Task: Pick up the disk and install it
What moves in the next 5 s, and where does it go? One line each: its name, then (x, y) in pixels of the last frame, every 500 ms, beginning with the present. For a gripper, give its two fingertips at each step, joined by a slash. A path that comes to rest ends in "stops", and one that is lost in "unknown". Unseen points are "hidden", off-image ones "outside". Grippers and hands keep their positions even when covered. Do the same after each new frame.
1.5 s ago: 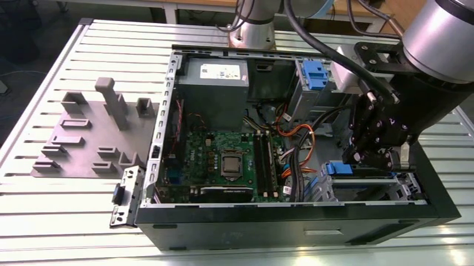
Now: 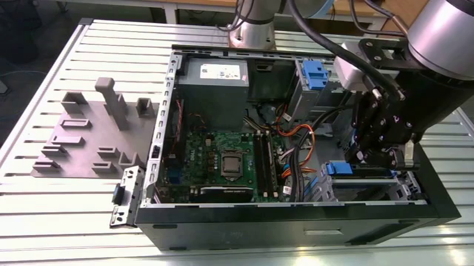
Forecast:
black robot gripper: (347, 160)/(346, 155) (353, 159)/(352, 155) (359, 159)/(359, 155) (366, 159)/(365, 154) (368, 159)/(367, 154) (370, 159)/(369, 154) (371, 159)/(370, 154) (376, 159)/(374, 154) (380, 159)/(379, 154) stops

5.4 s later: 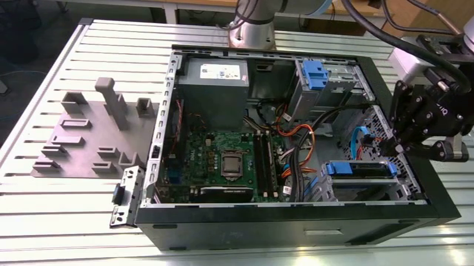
black robot gripper: (383, 152)/(381, 148) (381, 147)/(380, 143) (380, 144)/(378, 140) stops

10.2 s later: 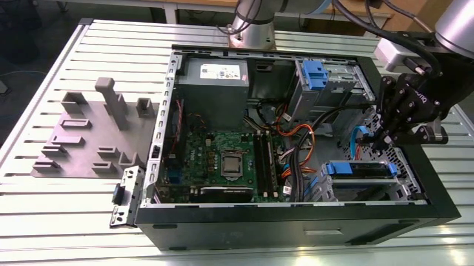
black robot gripper: (373, 147)/(371, 141) (373, 148)/(371, 141) (374, 149)/(371, 142) (374, 151)/(371, 144) (374, 152)/(371, 144) (374, 153)/(371, 144) (373, 155)/(370, 144) (373, 157)/(369, 144) (373, 158)/(369, 144) (375, 163)/(367, 142) (377, 168)/(366, 139)

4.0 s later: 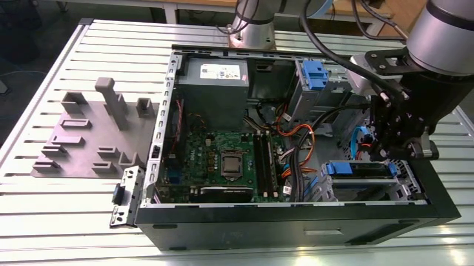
black robot gripper: (373, 158)/(369, 144) (375, 163)/(367, 142) (377, 168)/(366, 139) (379, 173)/(365, 137) (381, 178)/(363, 135) (381, 180)/(363, 134) (390, 180)/(371, 134) (398, 180)/(378, 134) (398, 180)/(378, 134) (401, 180)/(381, 134) (406, 180)/(386, 135)

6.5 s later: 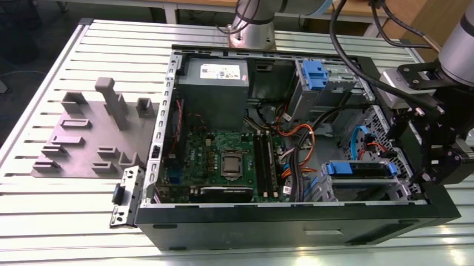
black robot gripper: (410, 180)/(390, 136) (404, 180)/(384, 135) (402, 180)/(382, 135) (401, 180)/(381, 135) (401, 180)/(381, 135) (401, 180)/(380, 135) (401, 180)/(380, 135) (401, 180)/(380, 135) (401, 180)/(380, 135) (399, 179)/(380, 137) (398, 177)/(381, 140)

